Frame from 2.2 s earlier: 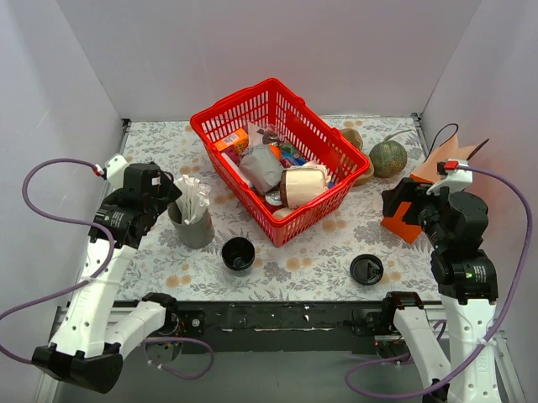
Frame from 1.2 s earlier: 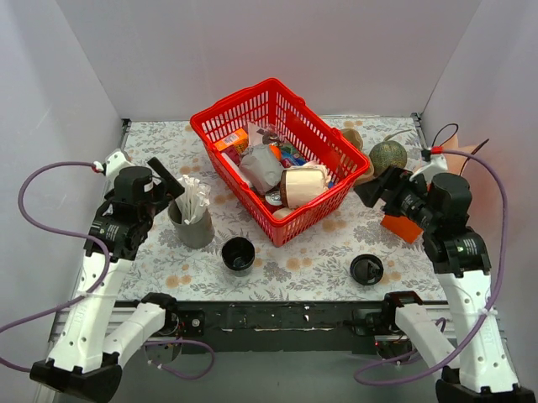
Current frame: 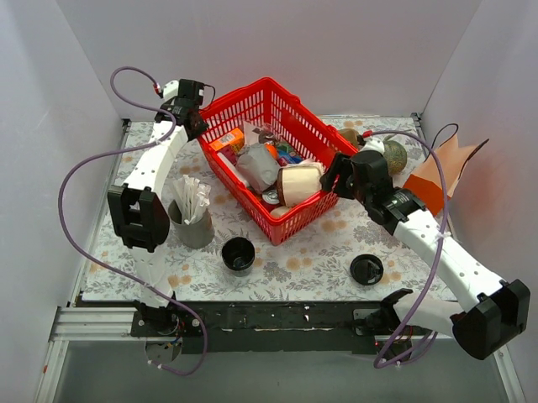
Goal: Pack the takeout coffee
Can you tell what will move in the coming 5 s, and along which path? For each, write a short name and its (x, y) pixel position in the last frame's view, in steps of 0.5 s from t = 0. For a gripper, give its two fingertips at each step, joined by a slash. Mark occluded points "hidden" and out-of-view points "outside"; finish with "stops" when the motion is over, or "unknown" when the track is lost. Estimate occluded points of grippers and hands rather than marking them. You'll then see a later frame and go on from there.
red basket of groceries: (274, 159) (227, 149) (199, 136) (187, 125) stops
robot's left gripper: (191, 135)/(194, 133) (135, 155)/(138, 152) (126, 152)/(129, 147) (123, 152)/(135, 133) (121, 143)/(140, 117) (151, 187)/(174, 165) (168, 223)/(191, 208) (201, 264)/(216, 247) (205, 259)/(215, 244) (208, 258)/(218, 242) (217, 261)/(228, 247)
robot's right gripper: (320, 178)/(340, 182) (276, 151)/(292, 150) (259, 109)/(271, 109) (247, 85)/(265, 84) (252, 61)/(276, 55) (289, 162)/(311, 154) (263, 233)/(277, 218) (248, 246)/(263, 235) (239, 249)/(252, 240) (237, 247)/(247, 241) (241, 248)/(245, 246)

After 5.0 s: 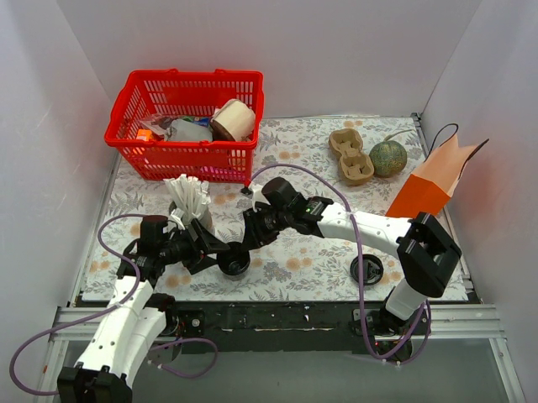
robot's left gripper: (217, 261)/(229, 247) (216, 261)/(229, 246) (213, 261)/(229, 244) (208, 260)/(225, 244) (201, 267)/(216, 247) (202, 270)/(217, 249) (199, 272)/(214, 250) (204, 269)/(218, 248) (198, 263)/(213, 243) (204, 261)/(216, 248) (210, 258)/(215, 252)
robot's right gripper: (241, 248)/(245, 246) (245, 250)/(245, 250) (250, 237)/(250, 237) (249, 245)/(249, 245) (246, 242)/(246, 242) (246, 242)/(246, 242) (245, 241)/(245, 241) stops

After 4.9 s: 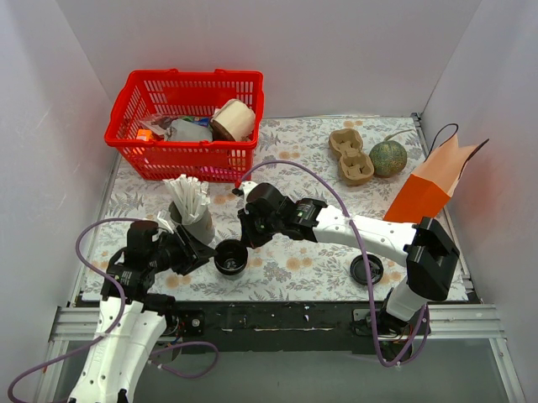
black printed cup: (230, 259) (230, 259) (230, 259) (231, 259) (231, 262) (232, 264) (237, 267) (238, 267) (239, 260) (234, 244) (236, 241)
smoky translucent cup: (230, 257) (230, 257) (230, 257) (231, 257) (231, 260) (231, 262) (233, 261) (232, 249) (234, 239) (254, 236) (286, 232)
robot's left gripper: (209, 258)/(216, 251) (211, 258)/(216, 252) (213, 256)/(217, 251) (214, 256)/(218, 251) (213, 257)/(218, 253) (215, 259)/(217, 257) (215, 256)/(216, 255) (214, 242)/(215, 241) (216, 230)/(217, 230) (219, 233)/(224, 227) (209, 236)/(226, 220)
robot's right gripper: (242, 243)/(242, 243) (241, 243)/(241, 243) (241, 242)/(241, 242) (241, 243)/(241, 243) (239, 245)/(239, 245) (236, 246)/(236, 246) (236, 241)/(236, 241) (237, 230)/(237, 230) (240, 217)/(240, 217) (254, 218)/(254, 218) (306, 210)/(306, 210)

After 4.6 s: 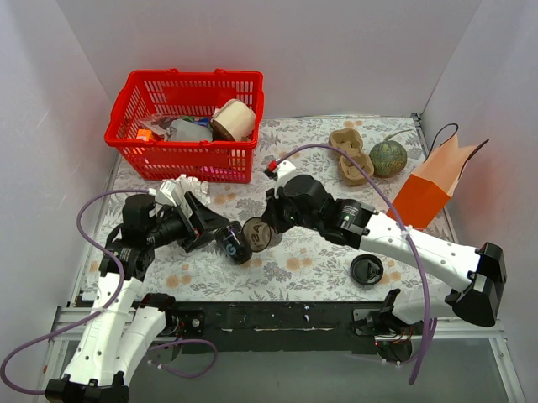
black printed cup: (233, 243) (237, 241) (241, 239) (244, 238) (248, 236) stops
smoky translucent cup: (261, 234) (292, 231) (307, 231) (295, 232) (294, 230) (299, 229) (304, 223) (305, 213) stops
robot's left gripper: (215, 236)/(229, 220) (207, 237)/(225, 220) (203, 239)/(222, 222) (199, 243)/(218, 227) (195, 251)/(216, 233) (193, 253)/(214, 236) (193, 254)/(214, 236) (193, 255)/(214, 237) (193, 255)/(214, 236) (193, 255)/(214, 237) (196, 261)/(216, 244)
robot's right gripper: (263, 216)/(263, 216) (311, 211)/(311, 211) (318, 211)/(326, 212) (298, 202)/(314, 193) (278, 218)/(299, 211) (292, 220)/(301, 217) (304, 213)/(304, 213) (322, 204)/(322, 204) (319, 204)/(320, 204) (315, 200)/(330, 199) (253, 226)/(255, 202)

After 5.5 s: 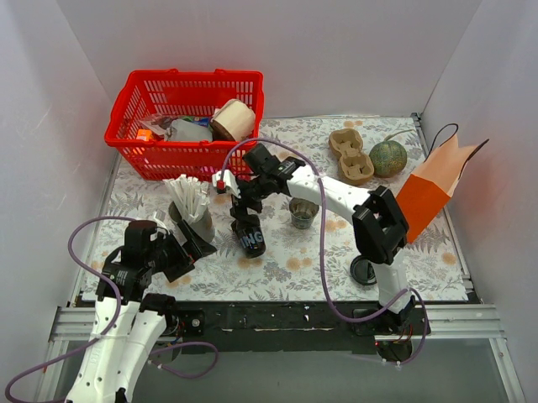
black printed cup: (249, 236) (255, 233) (257, 225) (244, 210) (236, 203) stops
robot's left gripper: (194, 265)/(215, 248) (192, 265)/(214, 247) (190, 262)/(212, 245) (189, 262)/(211, 244) (188, 261)/(210, 243) (187, 259)/(209, 240) (196, 241)/(216, 224) (210, 236)/(227, 221) (221, 242)/(238, 229) (232, 247)/(251, 236) (233, 247)/(253, 236)
robot's right gripper: (237, 229)/(234, 206) (247, 236)/(246, 226) (244, 227)/(244, 227) (229, 201)/(229, 201) (224, 201)/(224, 201) (220, 204)/(231, 185) (269, 185)/(295, 173) (364, 217)/(392, 225) (373, 256)/(392, 264) (377, 266)/(386, 269) (379, 268)/(379, 268)

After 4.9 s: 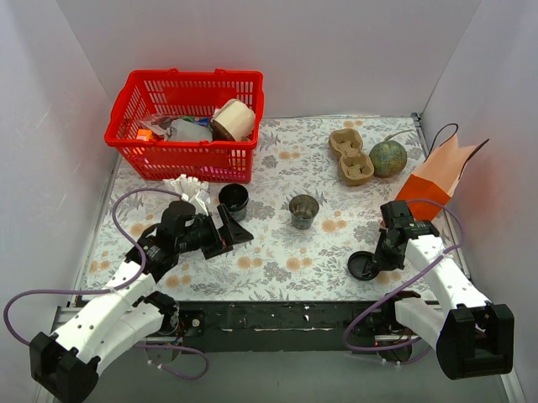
black cup lid: (363, 265) (362, 265) (362, 265) (362, 262) (360, 246) (335, 235) (321, 240) (312, 236) (291, 212) (276, 209) (272, 210)
robot's left gripper: (233, 247)/(253, 236) (235, 248)/(255, 237) (236, 249)/(256, 238) (237, 250)/(258, 239) (241, 248)/(260, 239) (281, 249)/(301, 242) (300, 243)/(316, 239) (311, 237)/(313, 236) (280, 211)/(282, 209) (270, 213)/(272, 210) (267, 214)/(269, 211)
robot's right gripper: (379, 268)/(379, 268) (378, 268)/(379, 268) (378, 268)/(381, 269) (380, 266)/(380, 266) (378, 249)/(378, 249) (351, 233)/(351, 233) (335, 236)/(335, 236) (327, 232)/(331, 231) (303, 233)/(313, 202) (279, 240)/(283, 211) (272, 228)/(276, 212)

